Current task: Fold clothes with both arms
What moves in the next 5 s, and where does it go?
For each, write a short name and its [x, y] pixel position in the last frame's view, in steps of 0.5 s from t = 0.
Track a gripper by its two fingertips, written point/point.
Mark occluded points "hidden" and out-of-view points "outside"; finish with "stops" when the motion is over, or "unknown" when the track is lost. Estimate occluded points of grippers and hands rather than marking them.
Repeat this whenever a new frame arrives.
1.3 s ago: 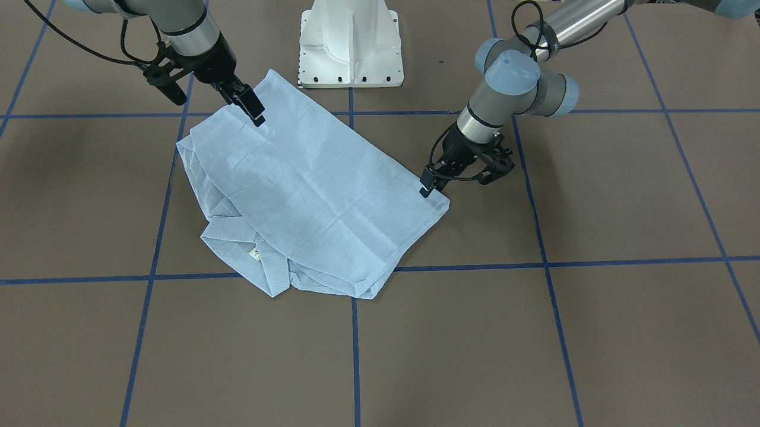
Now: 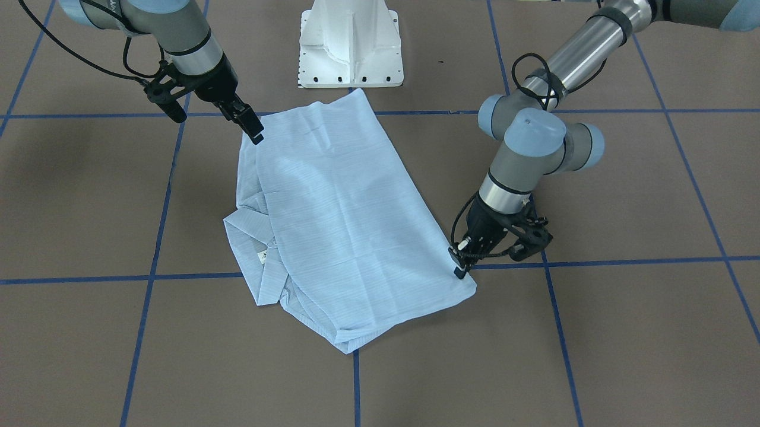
light blue shirt: [336, 227] [344, 235] [352, 243] [360, 250] stops
robot's left gripper: [458, 274]/[458, 274] [458, 327]/[457, 328] [457, 289]/[443, 294] [458, 283]/[443, 288] [459, 283]/[445, 287] stops
robot's right gripper: [259, 141]/[234, 120] [267, 143]/[241, 122] [295, 137]/[269, 120] [310, 134]/[288, 117] [321, 138]/[301, 120] [318, 143]/[299, 126] [316, 145]/[301, 130] [311, 140]/[302, 132] [313, 137]/[296, 121] stops

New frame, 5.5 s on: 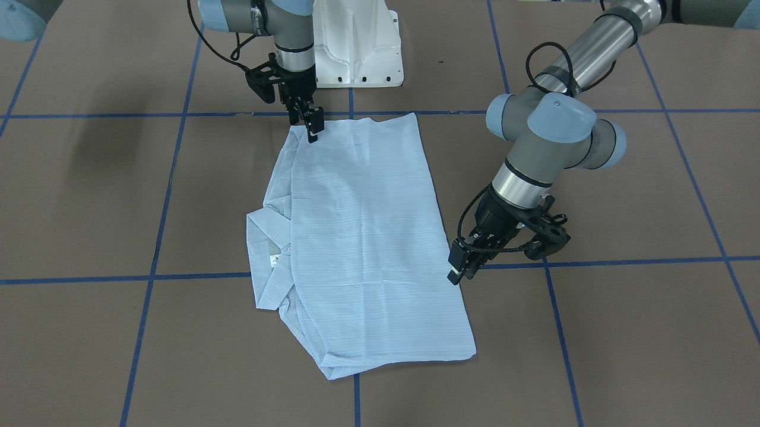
robot's left gripper: [465, 278]/[452, 283] [467, 277]/[453, 282] [467, 277]/[454, 282] [467, 277]/[453, 282] [458, 261]/[445, 265] [433, 183]/[422, 186] [431, 140]/[421, 143] [423, 127]/[413, 130] [421, 120]/[411, 124] [417, 118]/[409, 121] [407, 116]/[406, 116]
robot's right gripper: [312, 142]/[295, 125] [315, 143]/[299, 127] [315, 140]/[303, 128] [311, 137]/[308, 133] [310, 131]/[309, 131] [307, 124]/[307, 123] [310, 119]/[310, 118] stops

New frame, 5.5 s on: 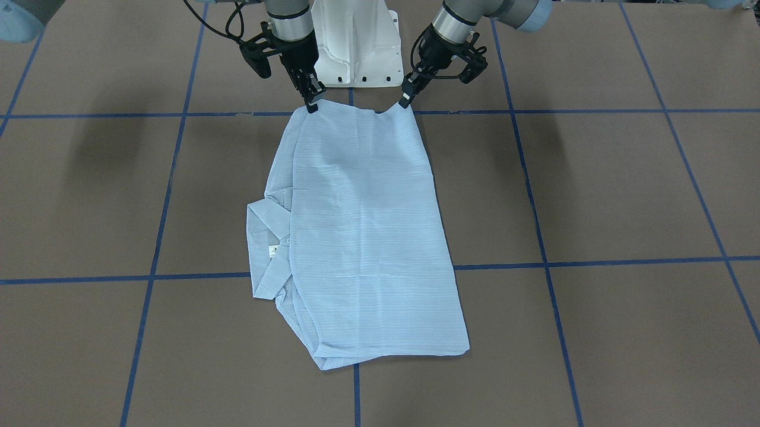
light blue shirt: [359, 240] [357, 239] [355, 239] [354, 241] [357, 257] [360, 265] [360, 269] stops
robot's left gripper: [402, 107]/[402, 107] [403, 85]/[403, 85] [404, 90]/[404, 90] [419, 166]/[419, 166] [437, 249]/[437, 249] [455, 309]/[455, 310] [456, 327]/[456, 327] [469, 329]/[463, 337] [521, 297]/[511, 302] [638, 270]/[625, 268] [735, 242]/[718, 237]
robot's right gripper: [313, 112]/[312, 112] [309, 95]/[308, 94] [297, 100]/[297, 100] [305, 187]/[305, 186] [320, 263]/[320, 263] [320, 308]/[319, 307] [316, 320]/[316, 319] [313, 340]/[295, 309] [212, 338]/[188, 304] [65, 285]/[34, 260] outside

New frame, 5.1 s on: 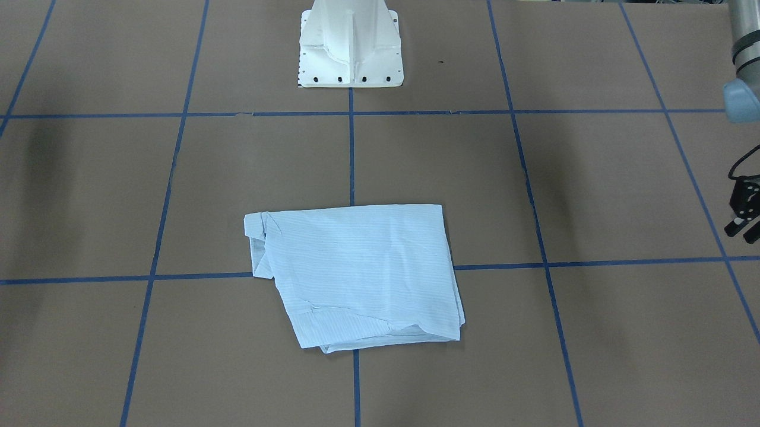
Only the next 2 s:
robot's left gripper: [745, 241]/[728, 235] outside outside stops

